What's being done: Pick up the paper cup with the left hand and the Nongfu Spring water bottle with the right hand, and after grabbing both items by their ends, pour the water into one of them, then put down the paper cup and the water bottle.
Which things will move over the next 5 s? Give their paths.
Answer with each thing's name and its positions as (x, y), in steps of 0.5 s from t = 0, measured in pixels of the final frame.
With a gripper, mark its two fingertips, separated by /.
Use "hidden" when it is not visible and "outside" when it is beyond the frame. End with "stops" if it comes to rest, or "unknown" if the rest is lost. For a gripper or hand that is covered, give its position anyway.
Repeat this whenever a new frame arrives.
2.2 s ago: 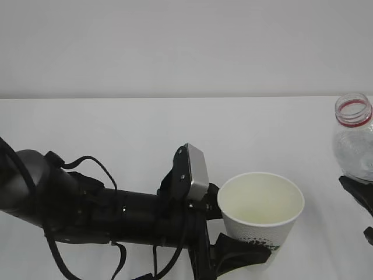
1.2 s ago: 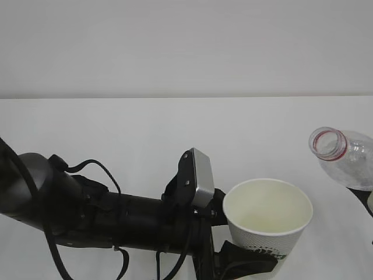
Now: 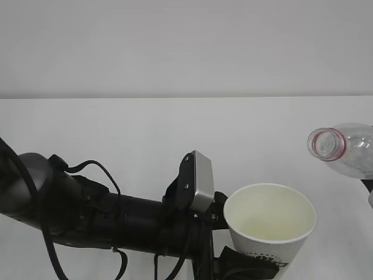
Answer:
clear water bottle with red label: (349, 151) (347, 150) (346, 147) (347, 141) (347, 132) (347, 122) (347, 110) stops
robot's left gripper: (264, 228)/(275, 267) (264, 228)/(276, 267) (264, 228)/(276, 267) (264, 228)/(276, 267) (264, 228)/(276, 267) (264, 228)/(276, 267) (264, 228)/(276, 267) (264, 228)/(276, 267) (263, 223)/(276, 260) stops
robot's right gripper: (355, 164)/(372, 133) (357, 158)/outside (358, 154)/outside (360, 146)/outside (363, 135)/outside (365, 126)/outside (364, 110)/outside (361, 109)/outside (363, 104)/outside stops

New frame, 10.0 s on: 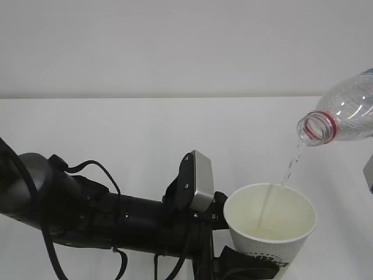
robot's right gripper: (365, 100)/outside (365, 100)/outside (365, 100)/outside (365, 100)/outside (365, 97)/outside (365, 96)/outside (366, 95)/outside (366, 95)/outside (366, 93)/outside (367, 91)/outside (367, 89)/outside

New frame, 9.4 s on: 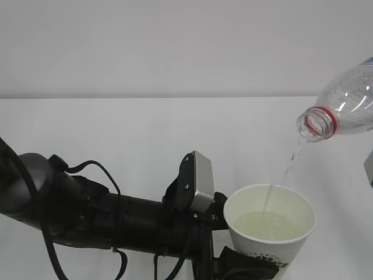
clear water bottle with red label: (344, 100) (344, 101) (343, 101) (343, 101) (344, 100) (346, 97) (359, 76) (366, 81) (364, 103) (361, 129) (361, 161)
robot's left gripper: (264, 228)/(276, 267) (264, 228)/(276, 267) (264, 228)/(276, 267) (264, 228)/(276, 267) (264, 228)/(276, 267) (263, 222)/(276, 259) stops
robot's right gripper: (368, 88)/outside (368, 88)/outside (368, 88)/outside (368, 88)/outside (368, 88)/outside (367, 88)/outside (366, 87)/outside (363, 83)/outside (364, 76)/outside (360, 115)/outside (359, 141)/outside

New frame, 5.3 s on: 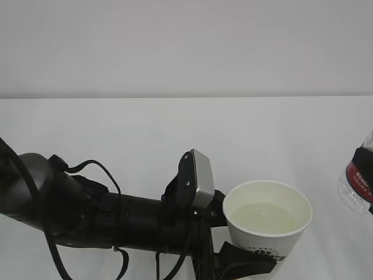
clear water bottle with red label: (361, 175) (359, 185) (351, 174) (346, 138) (336, 121) (328, 115) (327, 121) (325, 123) (323, 124) (322, 125) (321, 127)
robot's right gripper: (360, 156)/outside (352, 171)/outside (330, 178)/(357, 175) (322, 143)/(348, 140) (306, 129)/(330, 127) (297, 129)/(320, 127) (300, 134)/(323, 132) (300, 135)/(323, 134) (300, 135)/(323, 134) (298, 136)/(325, 134) (295, 133)/(326, 131)

